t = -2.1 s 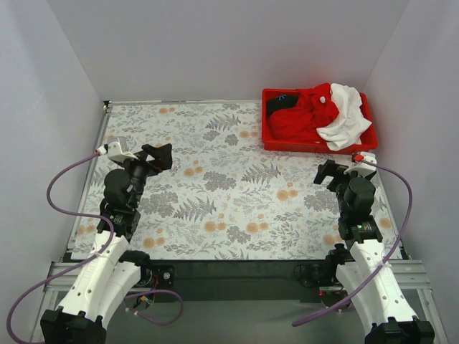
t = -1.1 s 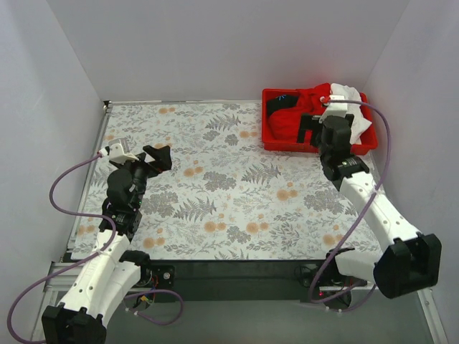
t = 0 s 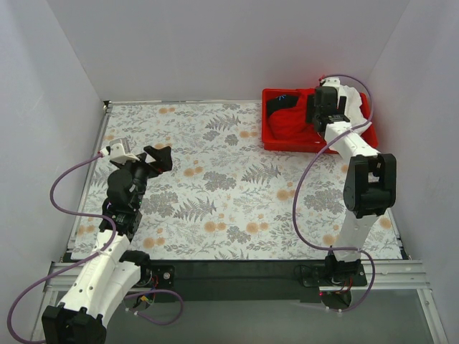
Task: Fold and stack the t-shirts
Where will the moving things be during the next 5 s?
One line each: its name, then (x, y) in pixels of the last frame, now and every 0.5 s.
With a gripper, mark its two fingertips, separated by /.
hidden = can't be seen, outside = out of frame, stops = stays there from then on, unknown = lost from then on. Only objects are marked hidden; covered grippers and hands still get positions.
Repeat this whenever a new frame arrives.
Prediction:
red t-shirt: (303, 117) (300, 116) (287, 107) (252, 108) (233, 178) (257, 208) stops
robot's left gripper: (145, 153)/(169, 146) (145, 154)/(169, 147) (145, 154)/(169, 147) (145, 154)/(169, 147) (144, 155)/(168, 147) (151, 159)/(173, 152) (164, 168)/(185, 161) (173, 186)/(193, 180) (178, 198)/(198, 193) (197, 213)/(215, 215) (211, 234)/(228, 242)
robot's right gripper: (315, 116)/(336, 117) (308, 102)/(310, 102) (279, 61)/(282, 60) (258, 25)/(262, 23) (280, 117)/(283, 116) (271, 157)/(294, 152) (232, 195)/(249, 184) (231, 203)/(246, 191) (243, 191)/(246, 189) (276, 159)/(279, 159) (323, 152)/(326, 153)

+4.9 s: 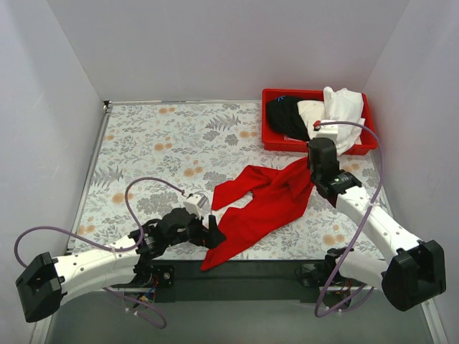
red t-shirt: (260, 206) (261, 205) (262, 204) (263, 204) (263, 204) (263, 202) (263, 195) (263, 188) (241, 153) (241, 129) (231, 128)
robot's left gripper: (209, 230)/(226, 237) (210, 246)/(226, 252) (207, 256)/(221, 262) (209, 262)/(223, 270) (208, 265)/(222, 274) (207, 265)/(219, 272) (215, 251)/(217, 252) (196, 163)/(199, 163) (158, 110)/(161, 109) (109, 67)/(113, 67) (100, 68)/(103, 67)
robot's right gripper: (317, 153)/(320, 153) (328, 153)/(331, 153) (333, 154)/(336, 154) (334, 154)/(337, 155) (332, 155)/(335, 155) (331, 154)/(334, 154) (333, 152)/(336, 152) (335, 139)/(338, 139) (329, 97)/(333, 96) (359, 53)/(363, 51) (373, 26)/(378, 23)

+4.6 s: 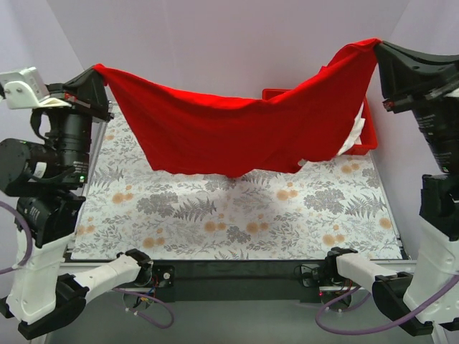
red t-shirt: (242, 125) (228, 128) (213, 131) (203, 94) (220, 123) (244, 172) (196, 183) (182, 183) stops
robot's left gripper: (97, 64)/(101, 64) (121, 72)/(125, 72) (132, 62)/(135, 62) (99, 36)/(102, 36) (75, 29)/(79, 30) (56, 51)/(61, 52) (116, 99)/(119, 99) (107, 115)/(129, 103) (158, 130)/(180, 123) (162, 154)/(183, 147) (166, 159)/(186, 152)
robot's right gripper: (375, 40)/(380, 38) (340, 29)/(344, 27) (261, 51)/(263, 49) (268, 17)/(271, 15) (363, 21)/(369, 17) (436, 32)/(443, 27) (248, 50)/(251, 49) (231, 99)/(252, 88) (230, 123)/(252, 112) (232, 159)/(250, 151) (230, 165)/(248, 158)

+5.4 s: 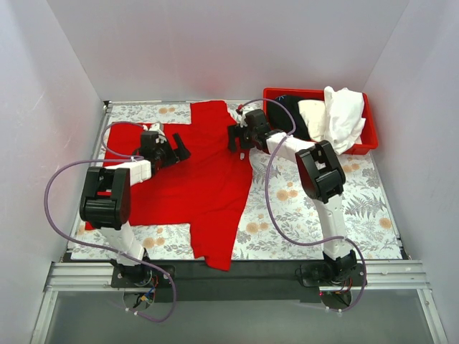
robot's left gripper: (171, 161)/(190, 153) (149, 143)/(171, 133) (102, 195)/(110, 170) (96, 223)/(96, 197) (87, 235)/(82, 215) (87, 231)/(83, 212) (91, 230)/(89, 213) (94, 232)/(92, 216) (92, 230)/(91, 219) (89, 216)/(88, 213) (91, 205)/(91, 203)
robot's right gripper: (230, 146)/(247, 142) (225, 145)/(241, 139) (226, 150)/(243, 140) (231, 148)/(249, 139) (237, 142)/(256, 132) (238, 142)/(257, 132) (240, 143)/(260, 134) (246, 142)/(266, 133) (253, 140)/(273, 133) (254, 144)/(273, 138) (242, 204)/(260, 194)

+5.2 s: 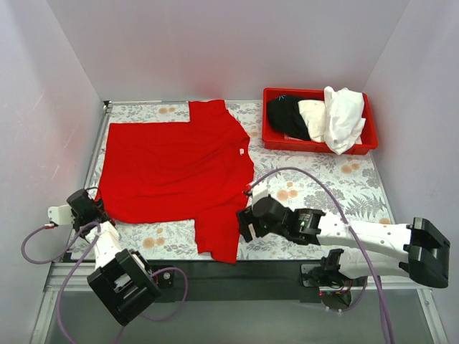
red t-shirt: (182, 176) (182, 176) (182, 176) (182, 176) (182, 176) (184, 174) (183, 167) (182, 161) (181, 156) stops
robot's left gripper: (92, 207)/(92, 205) (94, 205)/(94, 202) (95, 203)/(95, 201) (97, 201)/(97, 199) (97, 202)/(97, 200) (96, 200)/(97, 197) (98, 198)/(99, 195) (95, 184)/(95, 181) (96, 170)/(96, 168) (101, 166)/(102, 164) (101, 159)/(101, 158)
robot's right gripper: (239, 230)/(257, 218) (236, 256)/(253, 244) (230, 259)/(245, 247) (226, 259)/(236, 251) (233, 257)/(235, 255) (247, 237)/(249, 236) (246, 198)/(249, 197) (243, 165)/(246, 164) (244, 148)/(246, 147) (242, 140)/(245, 139) (242, 135)/(244, 135)

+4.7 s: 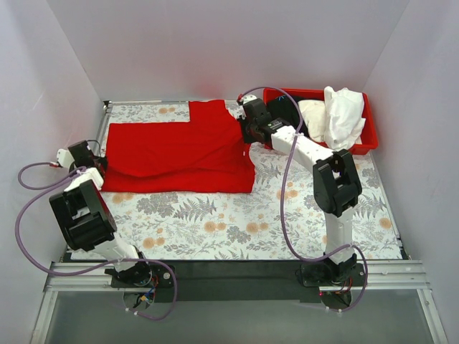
robot's left gripper: (102, 165)/(102, 163) (101, 158)/(101, 156) (101, 156)/(102, 154) (105, 153)/(116, 134) (144, 153)/(161, 140) (152, 156)/(169, 145) (152, 159)/(170, 147) (154, 161)/(171, 150) (154, 162)/(171, 150) (153, 166)/(171, 155) (150, 177)/(169, 165)
robot's right gripper: (244, 137)/(246, 137) (242, 137)/(244, 136) (243, 127)/(246, 127) (236, 138)/(250, 134) (224, 158)/(233, 154) (227, 165)/(234, 161) (227, 156)/(229, 155) (210, 132)/(217, 128) (218, 145)/(232, 138) (222, 171)/(235, 165) (225, 180)/(239, 173)

